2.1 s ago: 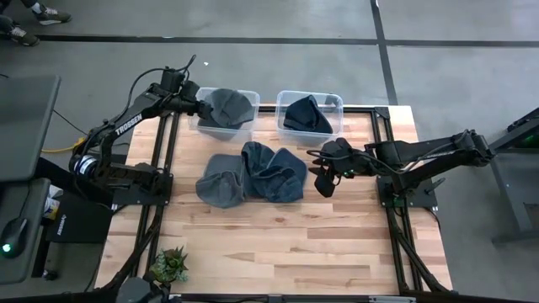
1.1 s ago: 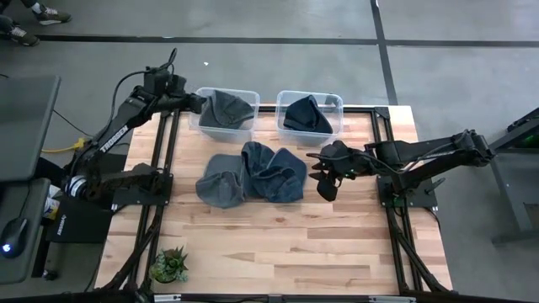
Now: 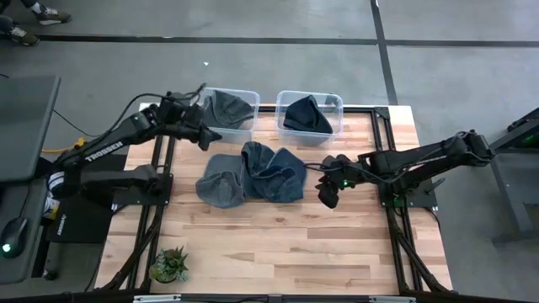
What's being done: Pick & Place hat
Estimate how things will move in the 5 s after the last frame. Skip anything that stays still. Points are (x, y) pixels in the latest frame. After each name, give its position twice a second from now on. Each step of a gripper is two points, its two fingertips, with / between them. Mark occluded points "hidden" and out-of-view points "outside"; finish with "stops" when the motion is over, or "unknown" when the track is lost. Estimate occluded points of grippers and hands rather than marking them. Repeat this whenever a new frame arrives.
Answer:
robot's left gripper: (222, 137)/(222, 137) (245, 167)/(245, 167) (260, 180)/(262, 190) (265, 169)/(267, 184) (256, 165)/(257, 181) (261, 166)/(262, 181) (264, 158)/(267, 173) (266, 158)/(268, 170) (267, 165)/(268, 167) (272, 168)/(272, 169) (279, 164)/(279, 165)
robot's right gripper: (316, 188)/(319, 182) (335, 187)/(338, 180) (347, 179)/(349, 172) (353, 176)/(355, 169) (353, 176)/(355, 169) (353, 175)/(355, 168) (353, 175)/(355, 168) (352, 175)/(355, 168) (352, 175)/(355, 168) (347, 176)/(350, 170) (337, 182)/(337, 175)

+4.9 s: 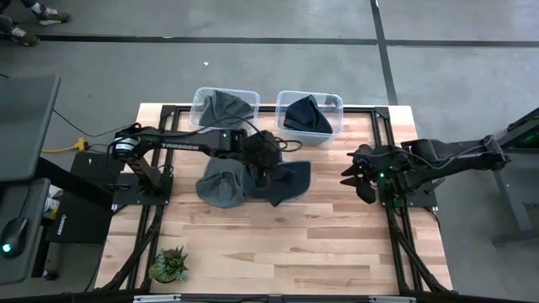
navy blue cap: (282, 180) (288, 187) (289, 188) (292, 189) (292, 188) (291, 189) (297, 186) (311, 174) (327, 162) (332, 148) (331, 139)
robot's left gripper: (278, 165)/(278, 166) (282, 171)/(282, 171) (282, 172)/(282, 173) (284, 171)/(284, 171) (283, 171)/(283, 172) (284, 173)/(284, 175) (280, 167)/(281, 180) (260, 149)/(261, 162) (272, 155)/(275, 168) (292, 152)/(297, 162) (291, 130)/(300, 133)
robot's right gripper: (340, 183)/(341, 176) (321, 174)/(322, 167) (305, 181)/(305, 168) (290, 185)/(289, 172) (288, 180)/(288, 172) (288, 176)/(288, 175) (292, 172)/(292, 171) (310, 166)/(310, 165) (337, 150)/(337, 150) (350, 142)/(350, 142) (352, 137)/(352, 137)

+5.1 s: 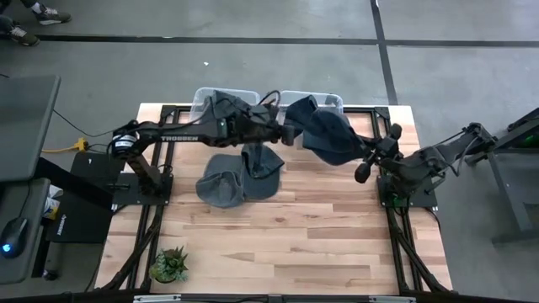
navy blue cap: (331, 137) (330, 137) (329, 135) (329, 134) (331, 134) (330, 137) (329, 140) (327, 145) (326, 148) (326, 151) (328, 154)
robot's left gripper: (295, 129)/(302, 131) (303, 135)/(310, 136) (309, 142)/(314, 142) (312, 141)/(312, 141) (312, 141)/(312, 141) (309, 145)/(309, 145) (309, 145)/(309, 145) (308, 151)/(308, 151) (307, 151)/(308, 151) (308, 152)/(308, 153) (307, 156)/(307, 156)
robot's right gripper: (352, 137)/(352, 136) (350, 137)/(351, 136) (351, 135)/(352, 134) (351, 135)/(352, 134) (349, 138)/(355, 130) (362, 124)/(369, 115) (354, 130)/(359, 120) (340, 138)/(345, 125) (329, 148)/(334, 133) (326, 154)/(333, 140) (334, 156)/(341, 146)

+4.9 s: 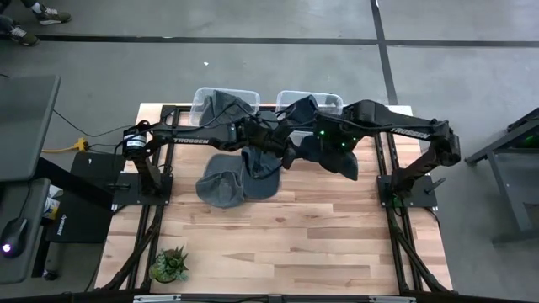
navy blue cap: (328, 154) (328, 153) (328, 152) (332, 149) (336, 143) (337, 131) (331, 118) (323, 110) (316, 110) (312, 106) (314, 103)
robot's left gripper: (307, 155)/(307, 155) (307, 157)/(307, 157) (307, 158)/(308, 160) (300, 149)/(301, 156) (266, 139)/(268, 148) (252, 148)/(252, 155) (248, 146)/(248, 152) (248, 143)/(249, 148) stops
robot's right gripper: (333, 157)/(341, 145) (337, 147)/(338, 146) (338, 145)/(338, 145) (339, 144)/(339, 144) (348, 139)/(348, 139) (342, 129)/(342, 129) (330, 108)/(330, 108) (318, 106)/(318, 106) (314, 108)/(314, 108) (312, 103)/(312, 103) (324, 101)/(324, 101)

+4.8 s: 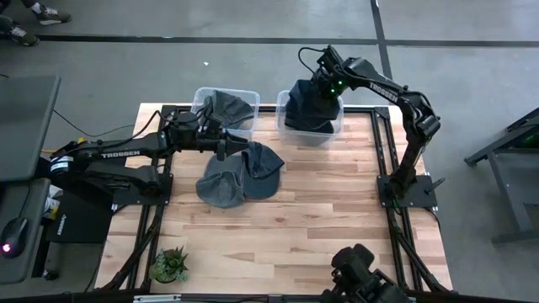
robot's right gripper: (320, 99)/(320, 99) (319, 101)/(319, 101) (320, 100)/(320, 100) (324, 107)/(324, 107) (320, 115)/(320, 115) (319, 103)/(319, 103) (320, 101)/(323, 94) (324, 94)/(329, 86) (319, 93)/(324, 86) (333, 98)/(340, 93) (340, 109)/(348, 104)

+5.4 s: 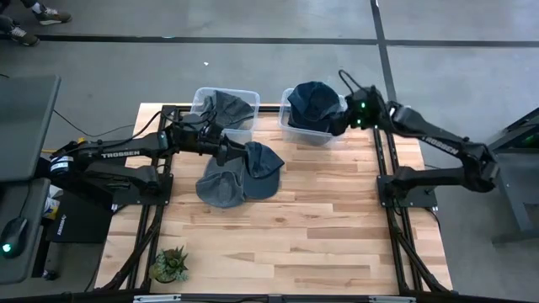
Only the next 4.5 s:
robot's right gripper: (329, 118)/(337, 114) (323, 121)/(331, 118) (320, 118)/(329, 115) (323, 110)/(327, 109) (328, 112)/(329, 112) (329, 116)/(329, 116) (328, 120)/(329, 120) (325, 121)/(327, 120) (331, 117)/(338, 115) (338, 111)/(343, 108)

